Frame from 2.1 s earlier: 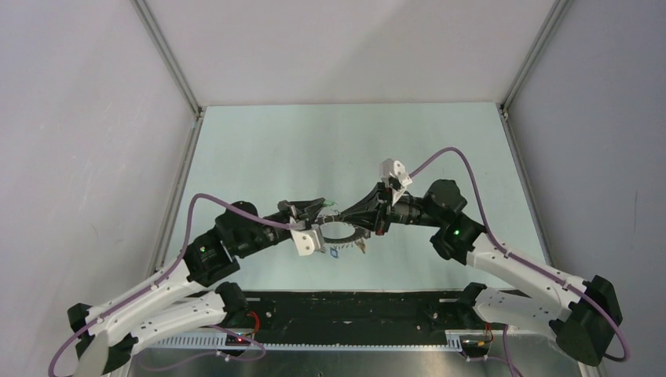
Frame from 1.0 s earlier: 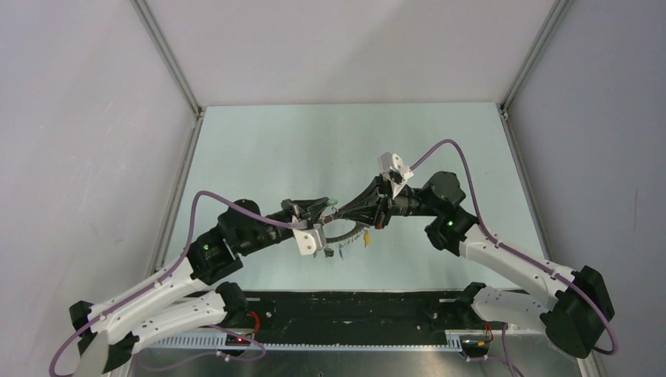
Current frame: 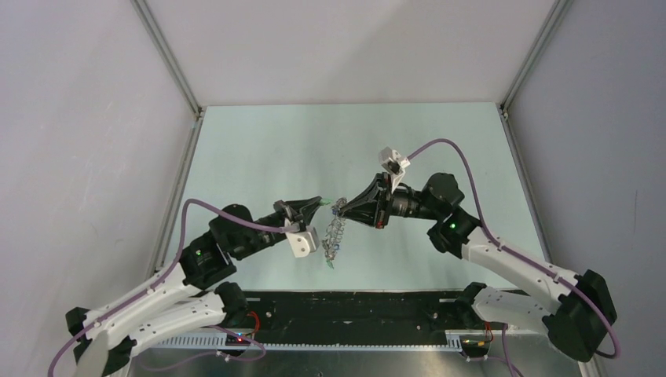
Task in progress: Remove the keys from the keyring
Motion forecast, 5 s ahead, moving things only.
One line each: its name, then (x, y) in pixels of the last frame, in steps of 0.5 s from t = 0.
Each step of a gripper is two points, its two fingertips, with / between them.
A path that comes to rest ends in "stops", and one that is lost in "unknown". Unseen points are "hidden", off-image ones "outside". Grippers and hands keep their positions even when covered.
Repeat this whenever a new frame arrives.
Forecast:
large metal keyring with tagged keys: (335, 231) (326, 220) (336, 229) (333, 224) (332, 225) (332, 227) (335, 226) (339, 225) (338, 230) (338, 236) (336, 236)
robot's right gripper: (338, 212)/(338, 211) (341, 215)/(344, 203) (337, 210)/(340, 197) (331, 207)/(333, 197) (328, 203)/(329, 200) (329, 202)/(329, 202) (338, 201)/(338, 201) (337, 199)/(337, 199) (337, 209)/(337, 209) (331, 219)/(331, 219) (326, 223)/(326, 223)

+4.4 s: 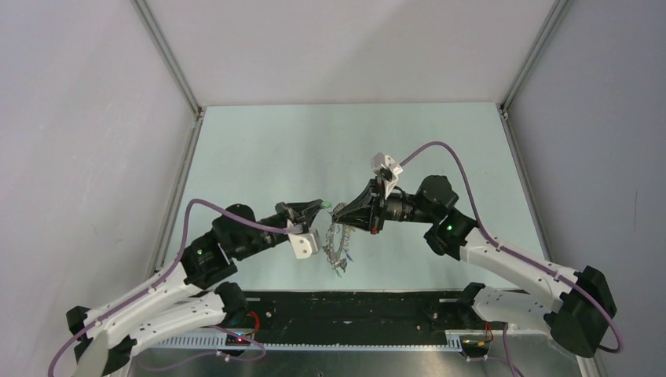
large metal keyring with tagged keys: (338, 236) (336, 236) (334, 236) (335, 222) (333, 224) (339, 213) (342, 210) (327, 214) (327, 225) (338, 235) (342, 236)
robot's left gripper: (322, 202)/(322, 202) (319, 204)/(319, 204) (317, 205)/(317, 205) (317, 199)/(317, 199) (319, 196)/(319, 196) (329, 193)/(329, 193) (329, 191)/(329, 191) (307, 190)/(307, 190) (327, 204)/(327, 204) (334, 218)/(334, 218) (336, 221)/(336, 221)
robot's right gripper: (332, 218)/(332, 218) (326, 223)/(326, 223) (325, 223)/(325, 223) (337, 227)/(338, 220) (347, 225)/(349, 215) (355, 219)/(368, 191) (364, 212)/(380, 189) (354, 212)/(359, 204) (342, 208)/(344, 202) (341, 215)/(341, 211) (345, 222)/(346, 215)

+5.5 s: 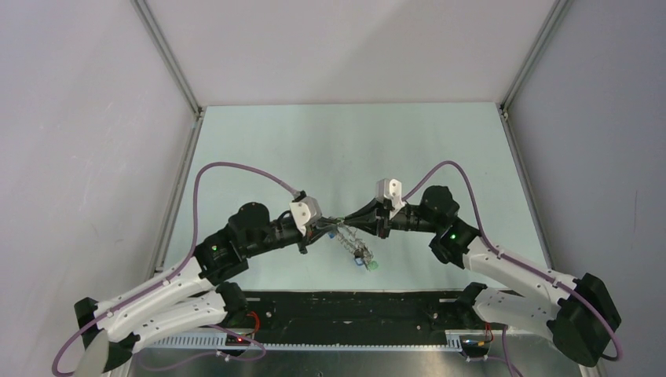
large metal keyring with tagged keys: (351, 242) (349, 233) (341, 226) (345, 225) (349, 226) (345, 227) (340, 225) (335, 220) (332, 212) (323, 193) (332, 202)
robot's left gripper: (337, 224)/(337, 224) (335, 218)/(335, 218) (334, 214)/(334, 214) (332, 211)/(332, 211) (330, 207)/(330, 207) (328, 205)/(328, 205) (324, 202)/(324, 202) (323, 198)/(323, 198) (322, 189)/(322, 189) (316, 177)/(316, 177) (323, 188)/(323, 188)
robot's right gripper: (343, 220)/(343, 219) (350, 211)/(350, 211) (347, 201)/(347, 201) (347, 194)/(347, 194) (348, 199)/(348, 199) (345, 205)/(345, 205) (339, 205)/(339, 205) (338, 204)/(338, 204) (337, 206)/(337, 206) (343, 215)/(343, 215) (355, 203)/(356, 196)

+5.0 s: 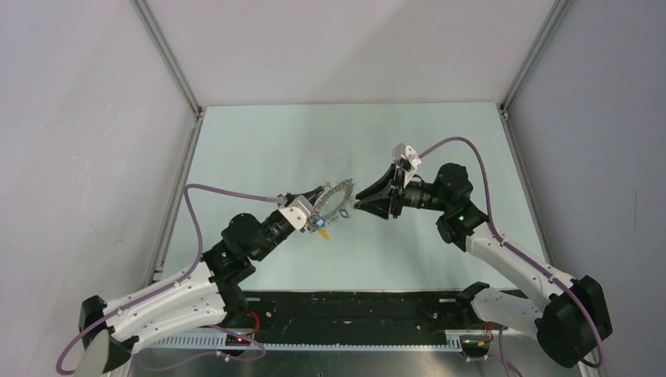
large metal keyring with tagged keys: (333, 203) (341, 218) (334, 216) (333, 219) (338, 227) (345, 220) (346, 221) (342, 219) (331, 216) (330, 224) (338, 225)
robot's left gripper: (323, 188)/(323, 188) (327, 195)/(327, 195) (330, 199)/(330, 199) (331, 200)/(331, 200) (330, 200)/(330, 200) (329, 198)/(329, 198) (331, 198)/(331, 198) (328, 194)/(328, 194) stops
robot's right gripper: (355, 203)/(356, 195) (354, 201)/(356, 188) (342, 205)/(343, 191) (338, 200)/(338, 196) (336, 199)/(336, 199) (347, 196)/(347, 196) (341, 192)/(341, 192) (341, 197)/(341, 197) (337, 201)/(337, 201) (331, 204)/(331, 204) (336, 198)/(336, 198)

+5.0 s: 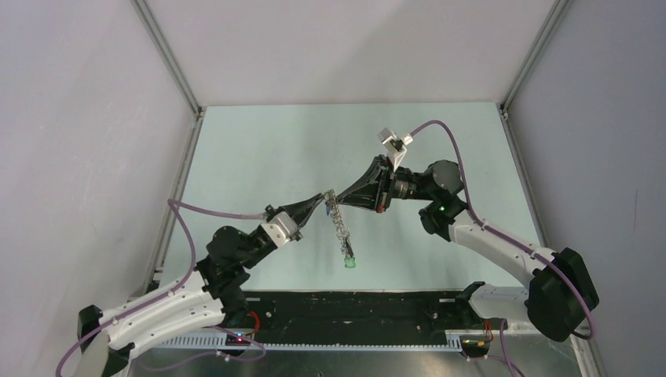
large metal keyring with tagged keys: (339, 225) (338, 218) (332, 219) (330, 219) (328, 220) (326, 215) (331, 207) (332, 207) (332, 205) stops
robot's left gripper: (323, 195)/(323, 195) (330, 200)/(330, 200) (327, 197)/(327, 197) (322, 193)/(322, 193) (319, 191)/(319, 191) (321, 182)/(321, 182) (322, 175)/(322, 175) (323, 172)/(323, 172) stops
robot's right gripper: (336, 198)/(336, 198) (338, 195)/(338, 195) (335, 195)/(335, 195) (332, 196)/(332, 196) (329, 196)/(329, 196) (328, 192)/(328, 192) (330, 187)/(330, 187) stops

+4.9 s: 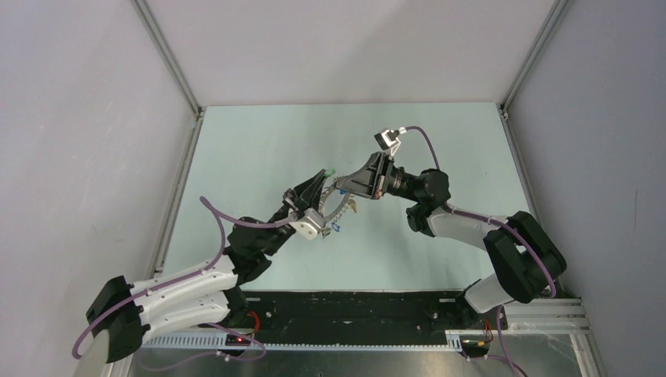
large metal keyring with tagged keys: (332, 205) (325, 192) (317, 185) (323, 184) (339, 205) (345, 221) (346, 227) (344, 228) (348, 223) (351, 222) (343, 220)
robot's left gripper: (326, 170)/(326, 170) (327, 171)/(327, 171) (301, 149)/(301, 149) (307, 161)/(307, 161) (328, 184)/(328, 184) (342, 201)/(342, 201) (343, 202)/(343, 202) (342, 202)/(342, 202) (343, 204)/(343, 204) (344, 203)/(344, 203) (338, 198)/(338, 198)
robot's right gripper: (334, 184)/(334, 184) (335, 181)/(335, 181) (336, 201)/(336, 201) (365, 192)/(366, 188) (370, 193)/(375, 177) (354, 200)/(356, 187) (350, 202)/(350, 198) (347, 204)/(347, 204) (348, 206)/(348, 206) (348, 206)/(348, 204) (364, 196)/(368, 188)

